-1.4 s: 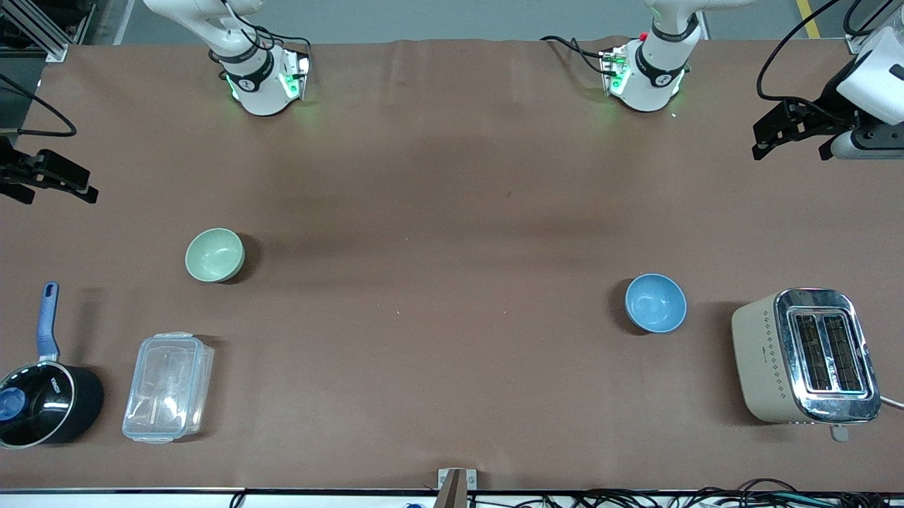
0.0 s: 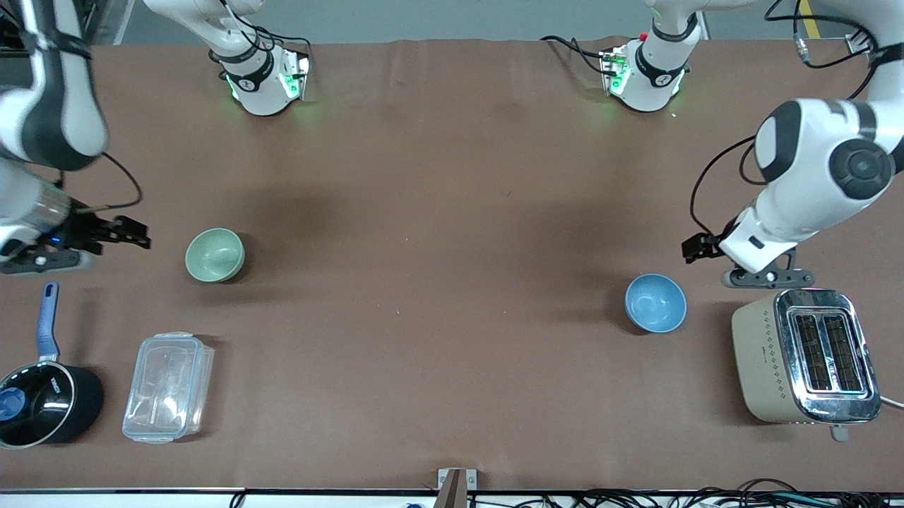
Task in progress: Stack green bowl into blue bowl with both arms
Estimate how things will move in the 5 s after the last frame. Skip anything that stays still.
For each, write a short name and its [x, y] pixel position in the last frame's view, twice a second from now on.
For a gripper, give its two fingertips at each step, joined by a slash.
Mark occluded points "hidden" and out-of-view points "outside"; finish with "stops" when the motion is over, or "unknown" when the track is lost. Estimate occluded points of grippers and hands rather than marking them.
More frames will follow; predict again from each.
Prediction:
green bowl: [215, 255] [215, 255] [215, 255] [217, 253] [194, 248] [224, 253] [265, 260] [318, 259] [375, 250] [413, 241] [421, 238]
blue bowl: [655, 303] [655, 303] [655, 303] [642, 302] [553, 288] [492, 269] [439, 250] [420, 243] stops
robot's left gripper: [690, 259]/[736, 260] [672, 289]/[712, 289] [664, 300]/[691, 300] [672, 303]/[674, 303] [577, 288]/[579, 287] [469, 246]/[471, 246] [444, 238]/[447, 238] [446, 261]/[472, 256] [575, 283]/[624, 274] [672, 255]/[731, 248] [720, 212]/[780, 205]
robot's right gripper: [100, 250]/[145, 244] [161, 261]/[198, 256] [178, 262]/[201, 260] [190, 260]/[193, 260] [167, 255]/[169, 255] [168, 255]/[170, 255] [237, 265]/[239, 265] [289, 261]/[291, 261] [362, 255]/[364, 255] [386, 241]/[388, 241] [394, 237]/[395, 237]

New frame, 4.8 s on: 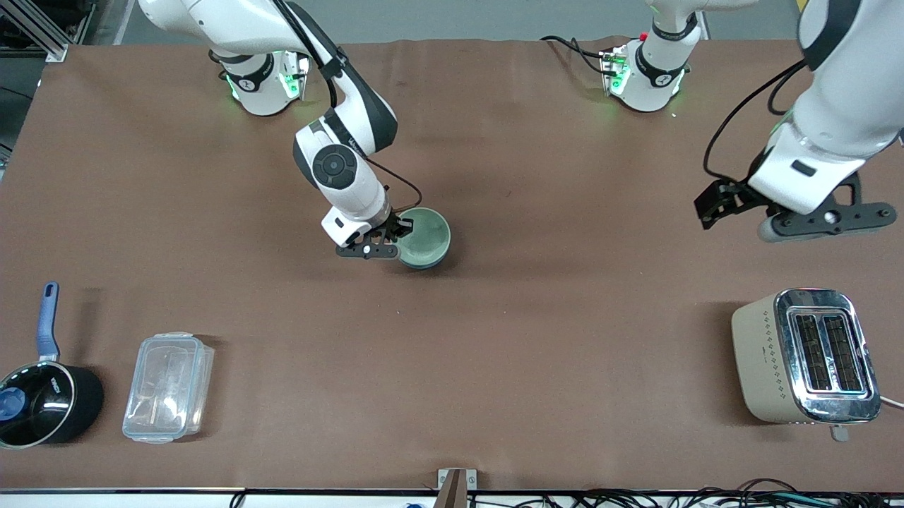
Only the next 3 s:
robot's left gripper: [706, 225]/[766, 218] [738, 197]/[797, 190] [742, 193]/[801, 186] [741, 193]/[800, 185] stops
robot's right gripper: [393, 238]/[395, 238] [393, 238]/[395, 238] [377, 239]/[403, 239] [242, 233]/[288, 244] [49, 238]/[106, 245] [1, 215]/[58, 224] [13, 201]/[68, 208]

